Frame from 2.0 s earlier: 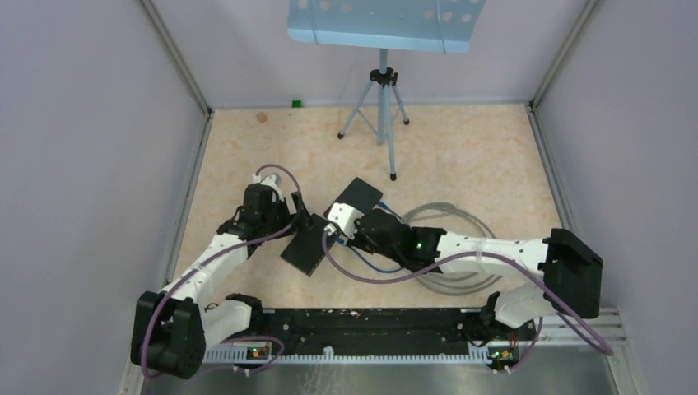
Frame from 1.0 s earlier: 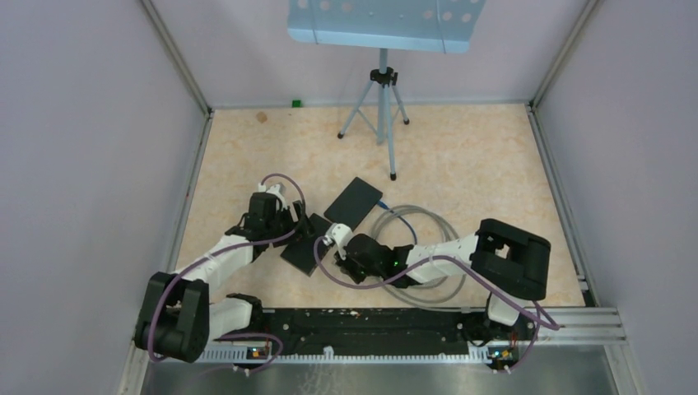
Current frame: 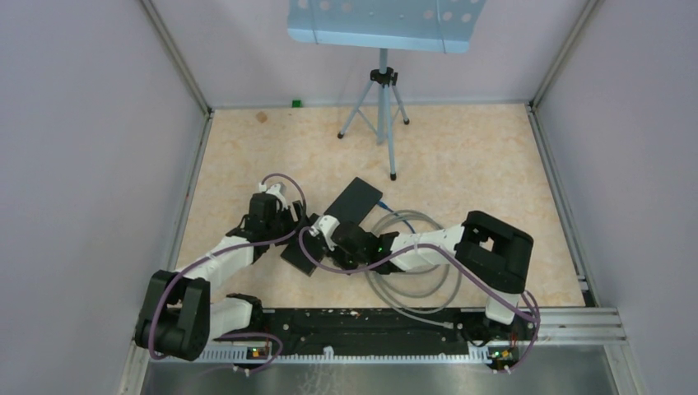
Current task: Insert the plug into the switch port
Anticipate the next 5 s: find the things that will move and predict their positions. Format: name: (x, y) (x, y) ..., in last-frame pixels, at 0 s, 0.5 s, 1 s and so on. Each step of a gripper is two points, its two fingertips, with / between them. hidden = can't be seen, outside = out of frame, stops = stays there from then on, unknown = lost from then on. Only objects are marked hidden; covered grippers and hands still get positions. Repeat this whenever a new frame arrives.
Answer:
robot's left gripper: (297, 235)/(316, 229) (297, 235)/(316, 229) (297, 236)/(315, 230) (297, 236)/(315, 230) (296, 236)/(314, 230) (287, 231)/(309, 223) (279, 221)/(302, 211) (279, 220)/(302, 211) (279, 221)/(303, 212) (280, 221)/(304, 212) (287, 203)/(309, 197)
robot's right gripper: (336, 262)/(336, 261) (335, 262)/(335, 262) (335, 260)/(335, 260) (335, 259)/(335, 258) (326, 249)/(327, 249) (336, 254)/(337, 253) (334, 255)/(340, 242) (341, 292)/(344, 267) (349, 298)/(351, 275) (351, 297)/(351, 282) (350, 282)/(350, 280)

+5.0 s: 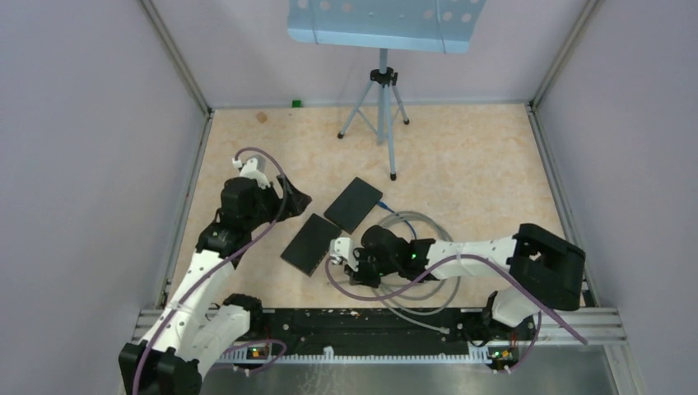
robot's left gripper: (287, 204)/(309, 198) (311, 183)/(324, 192) (324, 192)/(328, 209) (346, 211)/(343, 241) (346, 214)/(343, 253) (350, 219)/(345, 258) (351, 224)/(348, 258) (336, 234)/(335, 269) (337, 244)/(335, 262) (336, 257)/(332, 273) (336, 262)/(334, 272)
robot's right gripper: (350, 282)/(350, 281) (348, 236)/(349, 234) (365, 220)/(365, 219) (370, 214)/(371, 213) (367, 229)/(367, 228) (358, 236)/(358, 234) (358, 240)/(358, 239) (360, 251)/(360, 250) (358, 264)/(357, 263) stops

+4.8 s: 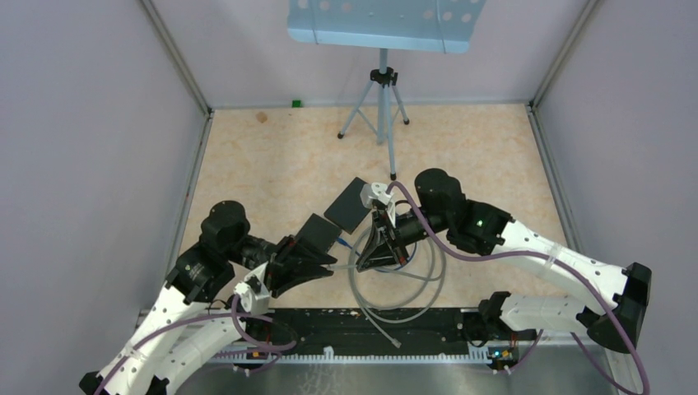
robot's left gripper: (336, 262)/(334, 272) (337, 263)/(335, 270) (336, 264)/(335, 270) (337, 264)/(335, 271) (336, 269)/(336, 269) (347, 254)/(347, 254) (352, 216)/(352, 216) (350, 221)/(350, 221) stops
robot's right gripper: (357, 267)/(356, 266) (356, 267)/(356, 266) (356, 267)/(355, 266) (355, 267)/(354, 266) (354, 266)/(354, 265) (374, 263)/(373, 231) (371, 231)/(378, 204) (361, 237)/(365, 216) (352, 232)/(357, 214) stops

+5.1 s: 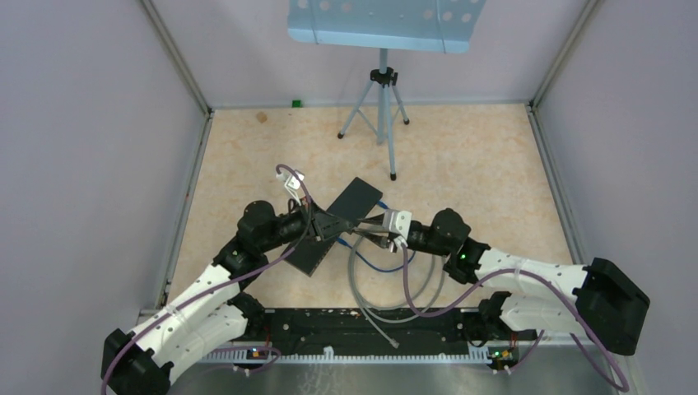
coiled grey ethernet cable: (394, 275) (394, 275) (394, 275) (394, 275) (394, 278) (393, 286) stops
robot's left gripper: (352, 223)/(352, 223) (352, 223)/(352, 223) (345, 220)/(357, 219) (319, 202)/(338, 199) (297, 216)/(319, 208) (293, 220)/(316, 213) (292, 225)/(314, 218) (292, 225)/(313, 218) (309, 214)/(328, 213) (333, 211)/(343, 224) (336, 213)/(342, 235)
robot's right gripper: (354, 229)/(356, 220) (354, 228)/(355, 225) (356, 226)/(356, 225) (356, 220)/(356, 219) (352, 235)/(352, 234) (346, 244)/(346, 243) (340, 261)/(341, 260) (340, 258)/(340, 257) (349, 232)/(350, 231) (349, 240)/(349, 239) (348, 248)/(348, 247)

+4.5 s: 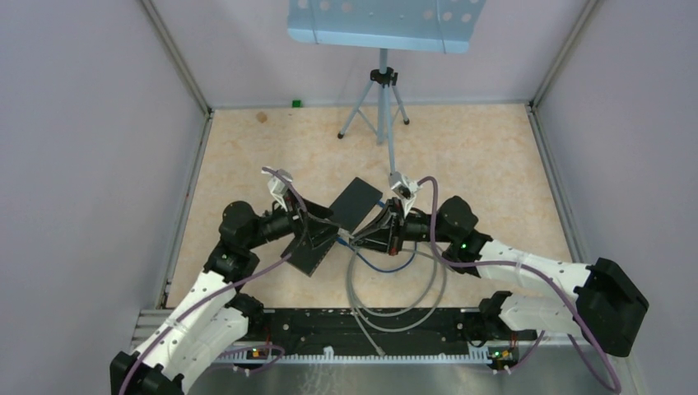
coiled grey ethernet cable: (393, 286) (392, 286) (392, 286) (392, 286) (392, 286) (391, 285) (391, 284) (394, 283) (402, 280) (414, 275) (412, 276)
robot's left gripper: (334, 211)/(343, 225) (336, 214)/(342, 235) (339, 215)/(344, 238) (340, 217)/(345, 240) (340, 218)/(345, 240) (325, 199)/(342, 213) (289, 209)/(311, 203) (282, 211)/(304, 203) (281, 211)/(303, 204) (287, 213)/(309, 208) (289, 224)/(309, 219)
robot's right gripper: (349, 240)/(349, 239) (348, 248)/(348, 247) (342, 246)/(342, 245) (341, 250)/(340, 249) (343, 256)/(343, 255) (343, 255)/(343, 254) (339, 259)/(340, 258) (347, 256)/(347, 255) (390, 222)/(391, 222) (383, 211)/(384, 210) (352, 254)/(353, 253)

